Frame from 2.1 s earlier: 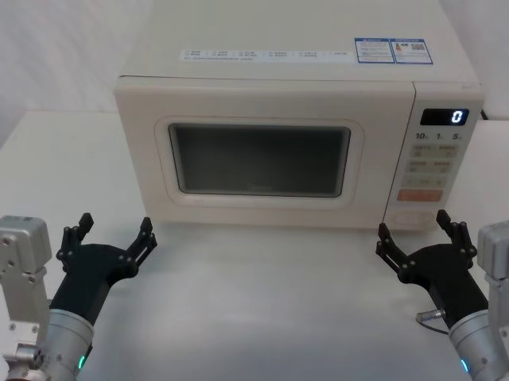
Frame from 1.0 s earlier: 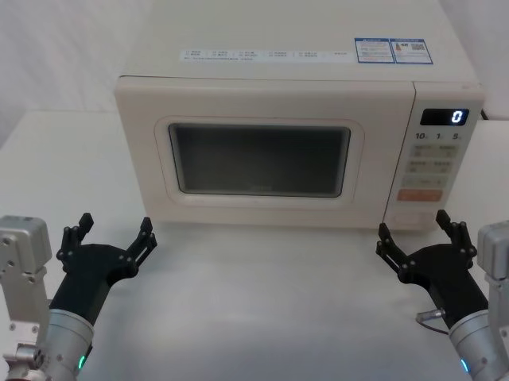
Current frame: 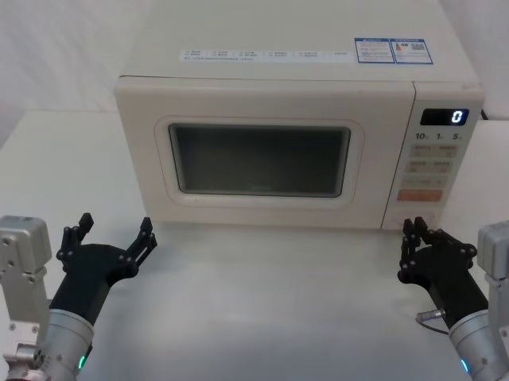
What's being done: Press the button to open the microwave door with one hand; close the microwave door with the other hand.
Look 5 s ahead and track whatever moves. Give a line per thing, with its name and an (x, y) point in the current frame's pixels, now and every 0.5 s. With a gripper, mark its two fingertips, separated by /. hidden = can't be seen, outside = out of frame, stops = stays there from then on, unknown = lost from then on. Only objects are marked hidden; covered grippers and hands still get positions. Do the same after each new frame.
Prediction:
cream microwave door with window: (265, 153) (265, 153) (265, 153) (265, 153) (265, 153) (265, 153) (265, 153) (255, 160) (213, 193) (171, 226) (158, 239)
right gripper: (408, 221)/(418, 219) (414, 222)/(419, 221) (422, 225)/(428, 223) (417, 215)/(422, 214) (414, 216)/(419, 214) (411, 217)/(417, 215) (410, 216)/(416, 215) stops

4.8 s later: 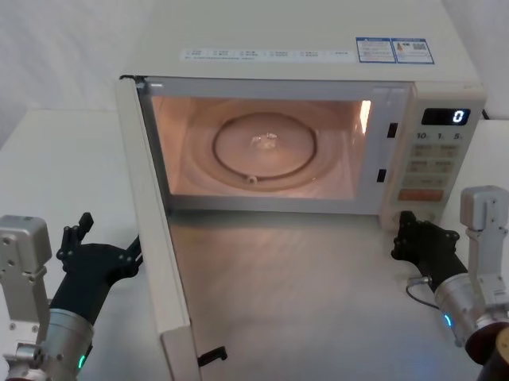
left gripper: (87, 216)/(146, 220) (87, 215)/(146, 219) (87, 215)/(146, 219) (87, 215)/(146, 219) (87, 214)/(146, 218) (87, 215)/(146, 219) (87, 217)/(146, 221) (86, 207)/(146, 217) (61, 194)/(126, 206) (75, 194)/(118, 202) (93, 199)/(106, 202)
right gripper: (404, 214)/(410, 213) (410, 220)/(417, 218) (422, 222)/(429, 221) (433, 215)/(439, 214) (443, 208)/(449, 206) (441, 208)/(449, 206) (425, 210)/(460, 204) (414, 213)/(472, 202) stops

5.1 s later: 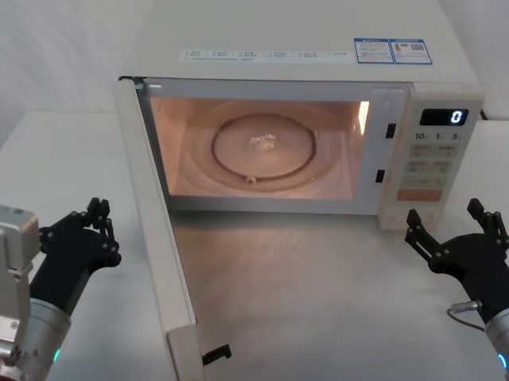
cream microwave door with window: (159, 238) (159, 238) (159, 238) (162, 238) (181, 238) (212, 231) (242, 211) (259, 189) (261, 183) (262, 178) (263, 174)
left gripper: (96, 200)/(104, 202) (80, 171)/(87, 175) (80, 160)/(87, 164) (115, 189)/(123, 195) (148, 208)/(155, 215) (183, 193)/(190, 200) (214, 170)/(221, 175) (245, 149)/(252, 154) (260, 139)/(267, 143) (272, 132)/(279, 137) (278, 132)/(285, 136)

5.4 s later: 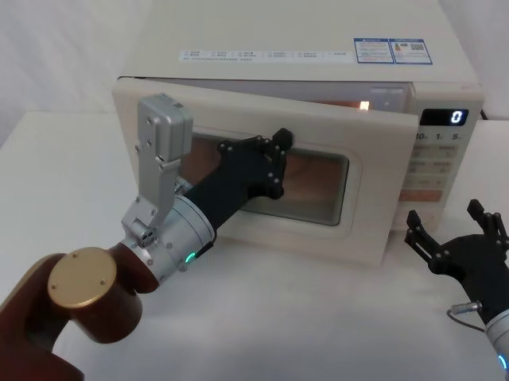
cream microwave door with window: (263, 171) (264, 163) (264, 160) (264, 157) (264, 153) stops
left gripper: (282, 131)/(289, 135) (271, 111)/(278, 114) (289, 113)/(296, 117) (295, 111)/(302, 115) (299, 106)/(306, 109) (303, 112)/(310, 116) (305, 148)/(313, 152) (281, 171)/(288, 175) (228, 172)/(239, 177) (159, 171)/(188, 182) (100, 178)/(153, 190)

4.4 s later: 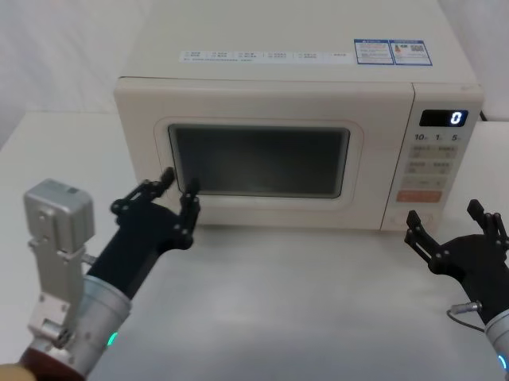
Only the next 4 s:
left gripper: (170, 170)/(195, 181) (112, 177)/(160, 188) (74, 187)/(135, 196) (75, 203)/(133, 209) (84, 216)/(140, 221) stops
right gripper: (413, 213)/(474, 202) (413, 213)/(474, 202) (413, 212)/(474, 201) (413, 210)/(474, 199) (413, 211)/(474, 200) (413, 213)/(474, 202) (413, 217)/(473, 207) (411, 223)/(471, 215) (411, 224)/(471, 216)

